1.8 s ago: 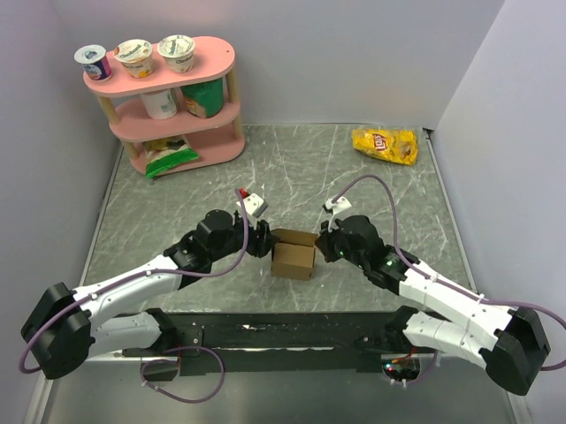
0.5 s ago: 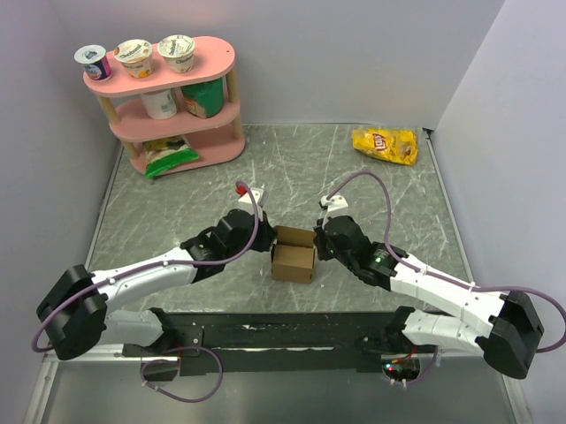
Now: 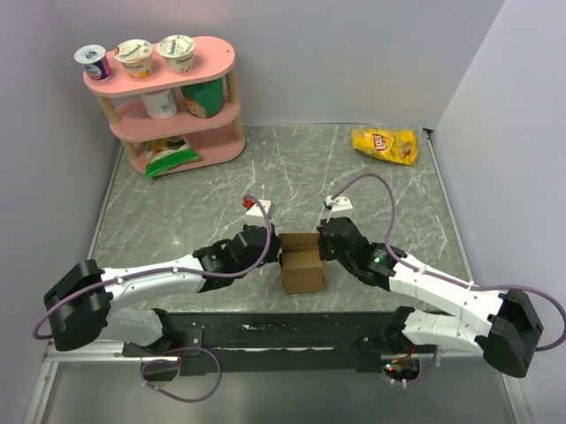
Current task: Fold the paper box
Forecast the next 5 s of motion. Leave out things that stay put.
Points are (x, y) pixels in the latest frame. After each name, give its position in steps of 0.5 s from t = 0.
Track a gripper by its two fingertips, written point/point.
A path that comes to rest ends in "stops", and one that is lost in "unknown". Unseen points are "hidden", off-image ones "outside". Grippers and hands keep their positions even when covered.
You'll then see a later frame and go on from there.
brown paper box: (302, 263) (300, 265) (300, 261) (301, 262) (304, 265) (308, 268) (312, 274) (313, 276) (315, 277) (319, 277) (321, 276)
robot's left gripper: (280, 241)/(280, 241) (279, 243)/(279, 243) (280, 239)/(280, 239) (281, 238)/(281, 238) (283, 245)/(283, 245) (285, 245)/(285, 245) (293, 250)/(293, 250) (295, 250)/(295, 250) (300, 252)/(300, 252) (300, 253)/(300, 253) (302, 257)/(302, 257)
robot's right gripper: (319, 241)/(319, 241) (318, 243)/(318, 243) (319, 242)/(319, 242) (320, 241)/(320, 241) (322, 242)/(322, 242) (309, 245)/(327, 242) (315, 264)/(337, 256) (323, 292)/(334, 278) (300, 312)/(316, 284) (300, 302)/(318, 277) (308, 282)/(323, 270)

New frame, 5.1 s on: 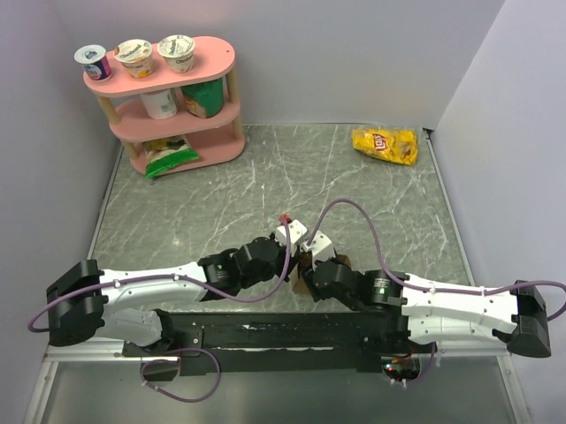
robot's right gripper: (307, 280)/(322, 268) (306, 277)/(321, 266) (305, 275)/(321, 265) (306, 276)/(321, 266) (306, 276)/(322, 266) (307, 276)/(323, 267) (306, 278)/(326, 267) (311, 282)/(334, 267) (338, 282)/(361, 274) (340, 278)/(356, 275) (345, 270)/(346, 270)

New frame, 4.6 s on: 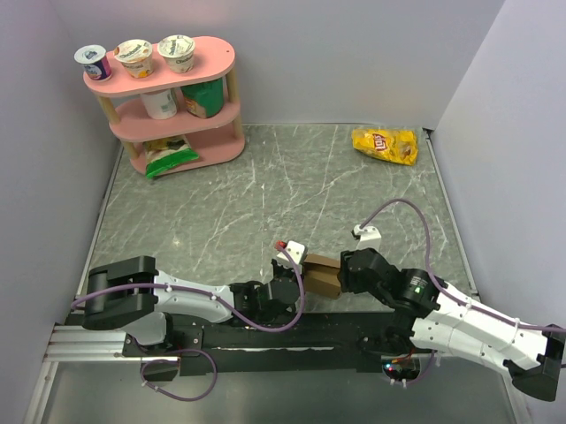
robot's right gripper: (339, 275)/(352, 272) (346, 270)/(347, 270) (349, 269)/(349, 269) (349, 268)/(349, 267) (347, 267)/(347, 267) (349, 269)/(349, 269) (350, 269)/(350, 269) (350, 269)/(350, 269) (349, 271)/(349, 271) (344, 274)/(344, 274) (329, 280)/(343, 277)

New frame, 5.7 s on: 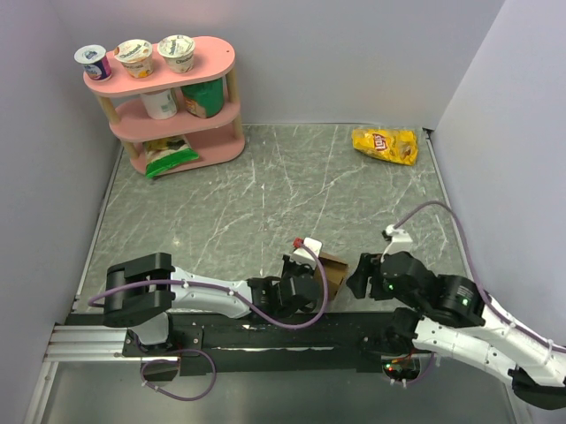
brown paper box: (325, 276) (325, 276) (324, 277) (324, 277) (324, 278) (324, 284) (326, 286) (327, 287) (327, 288) (330, 289) (334, 291)
robot's left gripper: (306, 258)/(306, 258) (306, 259)/(306, 259) (306, 259)/(306, 259) (293, 257)/(306, 262) (283, 259)/(306, 269) (281, 268)/(308, 286) (272, 291)/(291, 314) (285, 280)/(304, 284) (295, 283)/(311, 282) (305, 283)/(312, 282) (311, 283)/(316, 282)
robot's right gripper: (347, 281)/(370, 279) (339, 233)/(369, 232) (324, 257)/(355, 257) (322, 256)/(352, 260) (322, 258)/(351, 263) (323, 260)/(352, 265) (325, 262)/(351, 266) (325, 264)/(351, 269) (325, 264)/(351, 270) (325, 265)/(353, 270) (327, 271)/(355, 274)

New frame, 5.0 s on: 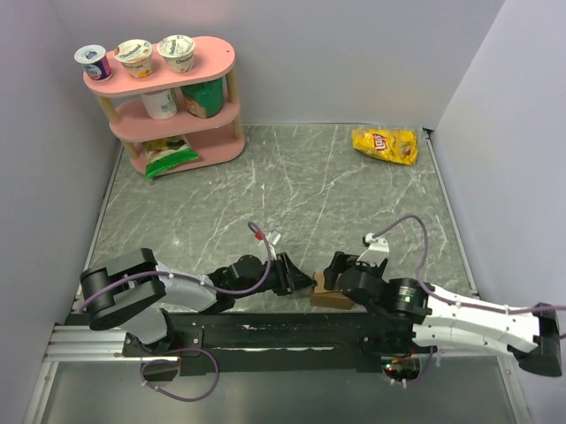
brown paper box: (333, 291) (336, 294) (336, 293) (336, 293) (330, 290) (320, 288) stops
robot's left gripper: (310, 283)/(316, 282) (313, 281)/(318, 281) (313, 280)/(319, 280) (313, 279)/(319, 279) (309, 276)/(317, 277) (301, 276)/(308, 278) stops
robot's right gripper: (326, 270)/(355, 273) (340, 280)/(363, 284) (359, 286)/(369, 288) (355, 286)/(361, 288) (353, 285)/(353, 285) (342, 280)/(342, 280) (335, 286)/(344, 288) (345, 295)/(359, 297) (338, 295)/(351, 298) (339, 296)/(343, 298) (338, 297)/(341, 298)

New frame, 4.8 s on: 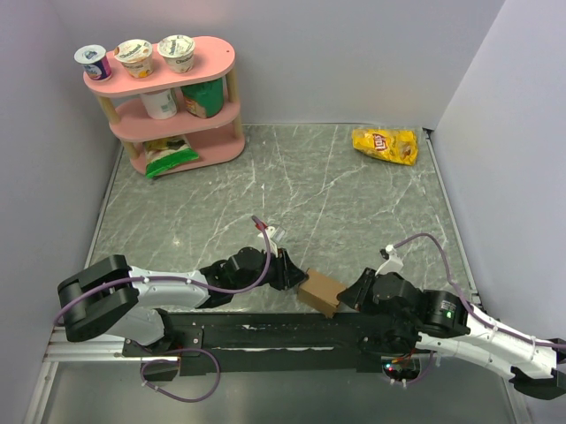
brown paper box: (322, 293) (318, 292) (308, 289) (304, 280) (299, 270) (295, 261) (295, 267) (297, 277) (296, 266) (293, 260) (290, 255)
robot's left gripper: (303, 275)/(307, 276) (302, 272)/(306, 274) (292, 270)/(295, 271) (270, 264)/(276, 265) (267, 261)/(273, 262) (273, 246)/(280, 248) (271, 258)/(283, 261) (270, 279)/(287, 287) (271, 271)/(288, 275) (259, 245)/(278, 249) (202, 204)/(226, 200)
robot's right gripper: (339, 297)/(342, 298) (335, 298)/(338, 299) (322, 297)/(325, 298) (307, 285)/(310, 285) (306, 279)/(308, 279) (314, 256)/(315, 256) (315, 267)/(315, 267) (317, 296)/(317, 296) (311, 286)/(318, 284) (288, 263)/(312, 251) (327, 216)/(354, 213)

